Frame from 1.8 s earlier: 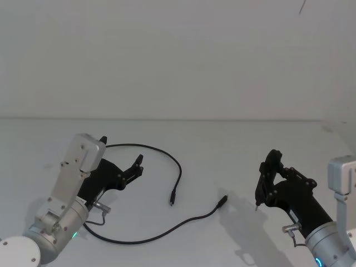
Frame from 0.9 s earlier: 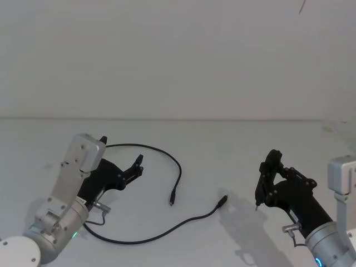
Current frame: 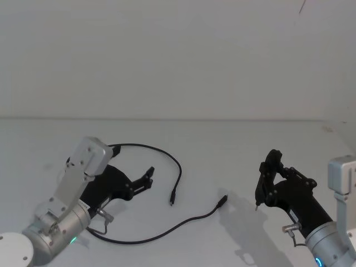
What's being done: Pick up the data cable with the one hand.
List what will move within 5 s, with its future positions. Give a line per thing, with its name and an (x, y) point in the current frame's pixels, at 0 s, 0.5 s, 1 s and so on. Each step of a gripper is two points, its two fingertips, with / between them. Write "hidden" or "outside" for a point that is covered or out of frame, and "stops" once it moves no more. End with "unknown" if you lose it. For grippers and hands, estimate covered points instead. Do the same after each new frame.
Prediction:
black data cable: (139, 194) (139, 194) (139, 194) (139, 194) (139, 194) (138, 193) (137, 192) (136, 188) (134, 185) (134, 182) (134, 180)
black voltage tester pen: (267, 177) (267, 177) (267, 176) (267, 175) (267, 175) (267, 176) (268, 172) (271, 149) (274, 126) (271, 113) (265, 107)
robot's left gripper: (120, 145)/(153, 167) (139, 169)/(166, 197) (160, 195)/(183, 224) (168, 201)/(191, 229) (175, 202)/(198, 228) (183, 206)/(197, 222) (188, 212)/(191, 216) (189, 212)/(191, 213) (189, 195)/(191, 197) (187, 182)/(188, 184) (186, 178)/(188, 181)
robot's right gripper: (264, 166)/(274, 163) (264, 166)/(274, 163) (264, 166)/(274, 163) (264, 166)/(274, 163) (264, 166)/(274, 163) (264, 166)/(274, 163) (264, 166)/(274, 163) (266, 152)/(277, 150) (273, 113)/(284, 112) (275, 99)/(286, 99) (266, 92)/(277, 92)

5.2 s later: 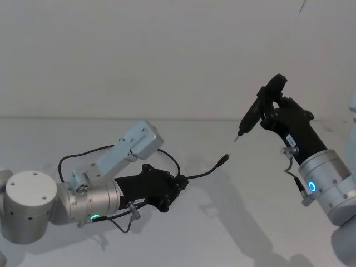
black voltage tester pen: (262, 105) (254, 107) (251, 110) (250, 112) (250, 111) (250, 112) (250, 114) (251, 118) stops
robot's right gripper: (263, 91)/(273, 91) (255, 93)/(265, 93) (250, 97)/(260, 96) (249, 99)/(259, 99) (249, 101)/(259, 100) (249, 102)/(259, 102) (249, 102)/(259, 102) (250, 105)/(260, 104) stops

